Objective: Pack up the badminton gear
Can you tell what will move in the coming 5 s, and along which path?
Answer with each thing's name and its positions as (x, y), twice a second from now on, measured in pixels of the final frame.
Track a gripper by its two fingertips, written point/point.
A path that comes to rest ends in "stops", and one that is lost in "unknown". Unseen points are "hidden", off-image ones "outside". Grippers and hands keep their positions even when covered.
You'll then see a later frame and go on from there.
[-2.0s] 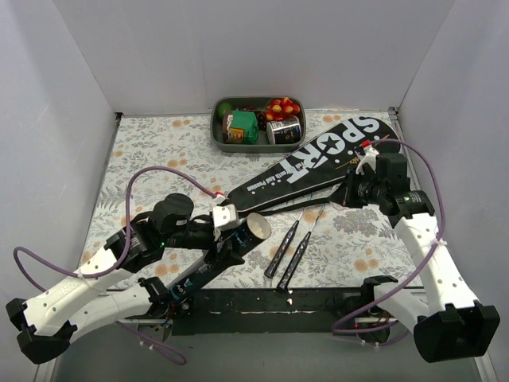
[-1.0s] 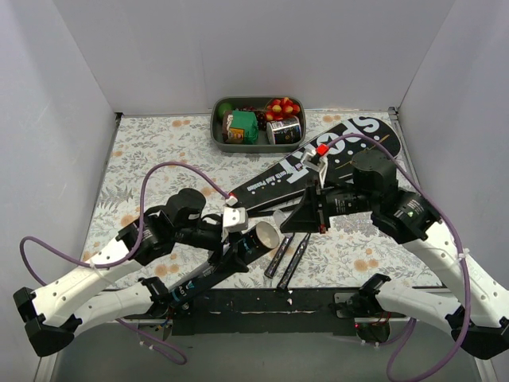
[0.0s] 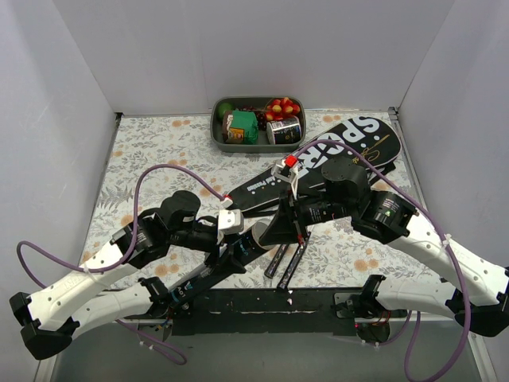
robot's right gripper: (258, 241)/(258, 241) (258, 242)/(258, 242) (262, 245)/(262, 245) (261, 246)/(261, 246) (256, 245)/(256, 245) (254, 251)/(254, 248) (253, 250)/(253, 242) (258, 238)/(258, 238) (261, 237)/(263, 234) (255, 235)/(260, 227) (248, 235)/(254, 226)

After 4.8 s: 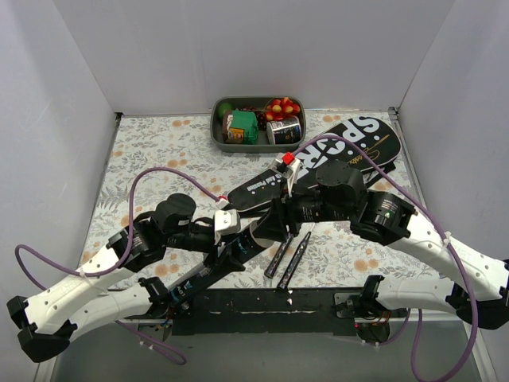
black shuttlecock tube: (219, 263) (220, 263) (220, 249) (194, 213) (170, 201) (155, 197) (120, 199) (95, 202) (90, 203) stops
translucent tube lid: (262, 233) (266, 234) (266, 213) hidden hidden hidden (115, 150) (107, 151) stops
robot's left gripper: (244, 245)/(246, 268) (247, 245)/(249, 268) (244, 232)/(251, 253) (209, 175)/(227, 186) (153, 165)/(173, 167) (143, 168)/(166, 174) (152, 134)/(181, 138) (252, 167)/(272, 188) (271, 202)/(284, 225) (269, 193)/(280, 213) (265, 196)/(272, 207)
robot's right gripper: (249, 235)/(254, 226) (262, 235)/(270, 225) (311, 210)/(322, 203) (296, 239)/(307, 232) (287, 253)/(297, 247) (287, 262)/(298, 254) (283, 263)/(295, 256) (308, 256)/(321, 251) (321, 260)/(333, 257) (319, 260)/(329, 258) (319, 260)/(327, 258)

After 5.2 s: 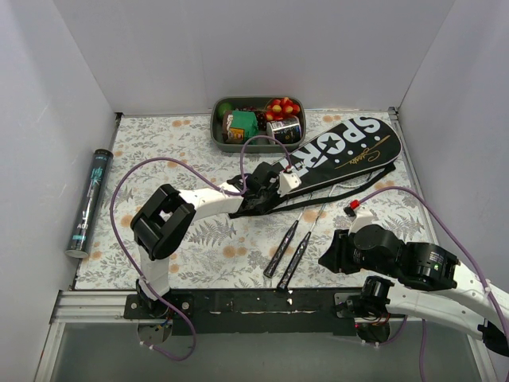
black SPORT racket bag: (322, 165) (323, 165) (325, 164) (319, 165) (305, 169) (277, 184) (241, 187) (208, 189) (239, 158) (255, 147) (257, 142)
robot's left gripper: (264, 194)/(271, 205) (268, 194)/(270, 198) (268, 190)/(269, 192) (264, 189)/(265, 191) (262, 167)/(264, 168) (228, 178)/(230, 179) (190, 159)/(193, 159) (164, 168)/(167, 167) (212, 115)/(215, 115) (222, 98)/(225, 98) (226, 93)/(229, 94)
robot's right gripper: (319, 260)/(326, 259) (319, 261)/(324, 260) (317, 262)/(326, 261) (328, 252)/(340, 253) (333, 256)/(344, 257) (329, 249)/(344, 251) (327, 231)/(342, 234) (326, 228)/(341, 230) (323, 228)/(338, 229) (308, 226)/(308, 226) (301, 200)/(301, 200)

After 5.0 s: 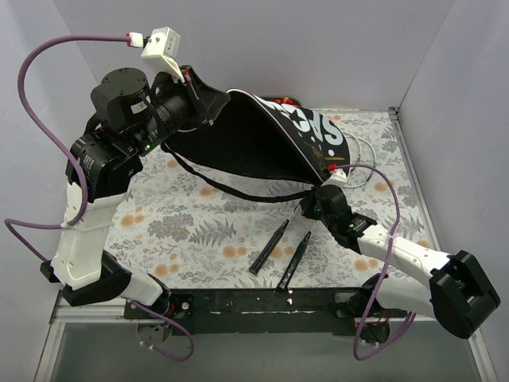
black SPORT racket bag: (257, 142) (249, 149) (244, 155) (243, 158) (242, 161) (241, 164) stops
white badminton racket with black handle: (305, 198) (305, 198) (305, 198) (305, 198) (305, 198) (305, 198) (305, 198) (305, 198) (314, 192) (323, 197) (317, 227)
robot's left gripper: (226, 93)/(229, 94) (221, 121)/(224, 121) (196, 165)/(199, 166) (223, 195)/(225, 196) (234, 198)/(236, 199) (230, 207)/(232, 207) (232, 213)/(234, 213) (233, 214)/(235, 214) (233, 214)/(235, 215) (234, 215)/(235, 215) (236, 210)/(238, 210)
robot's right gripper: (302, 201)/(302, 201) (301, 172)/(301, 172) (276, 120)/(276, 120) (290, 160)/(290, 160) (304, 186)/(311, 185) (303, 201)/(310, 203) (302, 198)/(309, 201) (305, 197)/(305, 197) (314, 187)/(314, 187) (332, 201)/(332, 201) (316, 226)/(316, 226)

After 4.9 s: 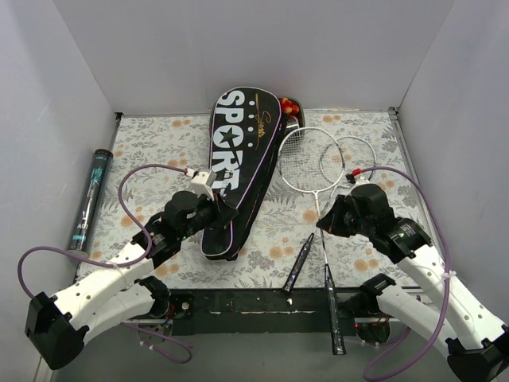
black SPORT racket bag: (242, 167) (242, 166) (242, 166) (243, 165) (242, 166) (241, 171) (237, 177) (230, 184) (229, 192) (229, 197) (230, 202)
white badminton racket with black handle: (320, 226) (300, 235) (315, 239) (314, 251) (295, 244) (268, 216) (256, 188) (250, 181) (250, 191) (251, 197) (254, 200)
robot's left gripper: (236, 210)/(238, 210) (238, 209)/(240, 209) (240, 207)/(242, 207) (242, 204)/(244, 204) (244, 205)/(246, 206) (243, 222)/(244, 223) (247, 229)/(249, 229) (256, 240)/(258, 240) (259, 245)/(261, 246) (263, 251)/(264, 251) (266, 254)/(268, 255)
robot's right gripper: (318, 224)/(318, 224) (300, 236)/(300, 236) (313, 241)/(313, 241) (312, 248)/(312, 248) (293, 245)/(293, 245) (264, 217)/(264, 217) (252, 172)/(252, 172) (242, 174)/(243, 174) (266, 175)/(274, 175) (299, 229)/(310, 226) (300, 246)/(312, 242)

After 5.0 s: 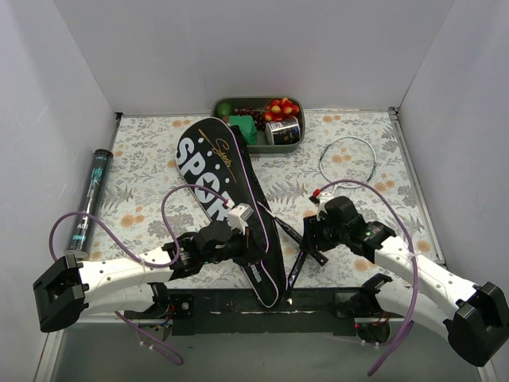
black SPORT racket bag: (230, 202) (232, 201) (233, 204) (227, 214) (223, 221) (224, 225) (230, 232) (236, 239) (241, 245) (245, 251) (246, 253)
white badminton racket with black handle: (254, 201) (257, 199) (255, 200) (244, 208) (238, 218) hidden hidden hidden hidden (270, 251) (270, 251)
robot's left gripper: (266, 254)/(268, 255) (266, 254)/(268, 255) (268, 255)/(270, 256) (275, 267)/(277, 268) (268, 274)/(269, 275) (267, 276)/(269, 278) (273, 296)/(275, 299) (265, 290)/(267, 292) (270, 295)/(272, 297) (273, 302)/(274, 304) (270, 306)/(271, 308)
robot's right gripper: (300, 246)/(312, 242) (302, 251)/(309, 248) (302, 251)/(303, 251) (287, 264)/(289, 263) (275, 276)/(277, 275) (270, 283)/(273, 282) (272, 303)/(275, 303) (254, 302)/(262, 299) (266, 281)/(279, 279) (290, 232)/(305, 234) (275, 231)/(289, 231)

